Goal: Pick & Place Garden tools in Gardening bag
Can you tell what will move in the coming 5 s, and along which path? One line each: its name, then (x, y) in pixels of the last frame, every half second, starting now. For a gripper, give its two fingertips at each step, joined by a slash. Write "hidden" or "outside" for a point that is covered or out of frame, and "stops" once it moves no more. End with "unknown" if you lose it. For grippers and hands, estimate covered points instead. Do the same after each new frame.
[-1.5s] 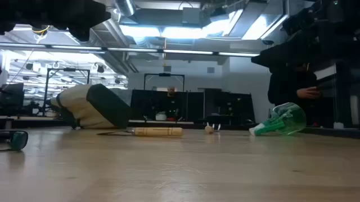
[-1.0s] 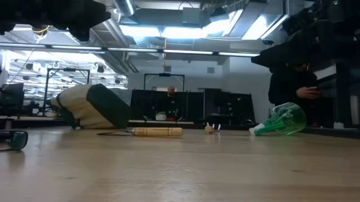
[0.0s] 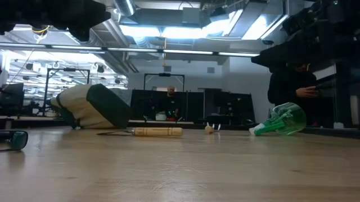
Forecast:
robot's left gripper: (110, 14)/(105, 8) (110, 14)/(105, 8) (110, 14)/(105, 8) (110, 14)/(105, 8) (110, 15)/(106, 9) (110, 6)/outside (125, 22)/(124, 16) (155, 25)/(156, 25) (128, 42)/(127, 44) (88, 65)/(84, 67) (84, 84)/(80, 89)
robot's right gripper: (261, 54)/(252, 60) (261, 54)/(252, 60) (261, 54)/(252, 60) (262, 55)/(254, 65) (257, 38)/(249, 50) (241, 34)/(236, 44) (236, 45)/(234, 51) (243, 39)/(238, 51) (254, 63)/(249, 72) (238, 60)/(239, 61) (234, 68)/(235, 69)

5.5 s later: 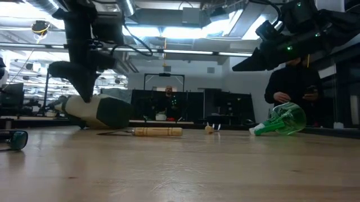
beige and green gardening bag: (93, 112) (124, 100) (141, 96) (152, 95) (164, 102) (160, 92) (154, 70) (148, 54) (146, 49) (149, 53) (146, 63)
robot's left gripper: (90, 101)/(89, 102) (117, 79)/(117, 79) (128, 72)/(128, 72) (140, 62)/(140, 62) (141, 43)/(140, 43) (128, 47)/(135, 37) (117, 56)/(127, 45) (111, 61)/(120, 50) (128, 46)/(132, 36) (132, 41)/(132, 41) (133, 42)/(133, 42)
robot's right gripper: (233, 69)/(234, 70) (226, 44)/(226, 53) (199, 44)/(192, 49) (181, 79)/(175, 79) (182, 91)/(182, 91) (177, 77)/(177, 77) (173, 53)/(173, 53) (170, 38)/(170, 38) (168, 32)/(168, 32) (169, 38)/(169, 37) (167, 48)/(167, 48)

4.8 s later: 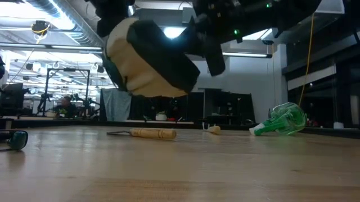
beige and green gardening bag: (151, 59) (136, 71) (120, 85) (98, 102) stops
robot's left gripper: (135, 39)/(135, 39) (132, 43)/(132, 43) (131, 42)/(131, 42) (126, 51)/(126, 51) (124, 37)/(124, 37) (121, 32)/(121, 29) (123, 28)/(121, 23) (125, 50)/(120, 48) (138, 52)/(137, 51) (143, 55)/(142, 53) (148, 52)/(146, 51)
robot's right gripper: (167, 48)/(167, 47) (168, 50)/(168, 49) (164, 56)/(166, 60) (167, 62)/(170, 69) (167, 64)/(170, 70) (172, 65)/(174, 71) (197, 42)/(196, 53) (245, 14)/(235, 32) (273, 50)/(269, 58) (297, 44)/(284, 58) (296, 61)/(285, 71)

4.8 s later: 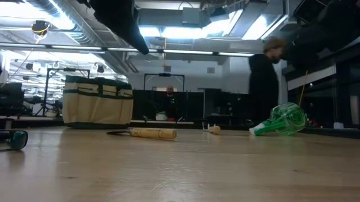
wooden-handled trowel: (146, 134) (146, 134) (146, 134) (146, 134) (146, 134) (145, 134) (144, 134) (157, 107) (151, 42) (145, 30) (138, 19)
robot's left gripper: (146, 53)/(145, 51) (149, 52)/(147, 50) (149, 51)/(147, 50) (151, 58)/(150, 58) (157, 89)/(152, 90) (165, 127)/(159, 131) (163, 136)/(160, 137) (177, 102)/(174, 103) (173, 24)/(172, 24) (157, 3)/(157, 3) (150, 12)/(151, 11)
robot's right gripper: (297, 45)/(284, 58) (304, 62)/(287, 71) (324, 56)/(301, 64) (324, 58)/(301, 63) (324, 64)/(301, 68) (324, 65)/(301, 69) stops

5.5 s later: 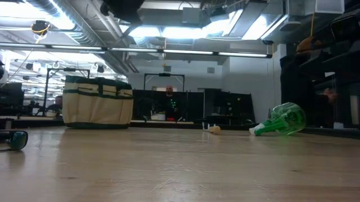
wooden-handled trowel: (128, 31) (132, 40) (134, 39) (131, 46) (122, 56) (110, 64) (112, 73) hidden hidden hidden hidden
robot's left gripper: (139, 24)/(141, 24) (144, 30)/(146, 31) (148, 29)/(150, 29) (148, 40)/(150, 40) (139, 48)/(141, 49) (127, 60)/(129, 61) (128, 69)/(130, 69) (123, 76)/(125, 77) (122, 69)/(126, 70) (134, 43)/(135, 37) (130, 8)/outside

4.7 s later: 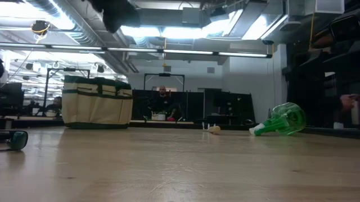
green-handled pruning shears: (10, 140) (10, 140) (10, 140) (10, 140) (9, 140) (8, 140) (6, 140) (12, 140) (25, 131) (58, 116) (122, 99)
robot's left gripper: (140, 24)/(138, 15) (120, 17)/(112, 2) (103, 56)/(88, 46) (79, 66)/(57, 55) (43, 92)/(14, 87) (23, 136)/outside (19, 149)/outside (12, 151)/(2, 153) (15, 144)/(10, 145) (79, 124)/(75, 124) (138, 103)/(135, 103)

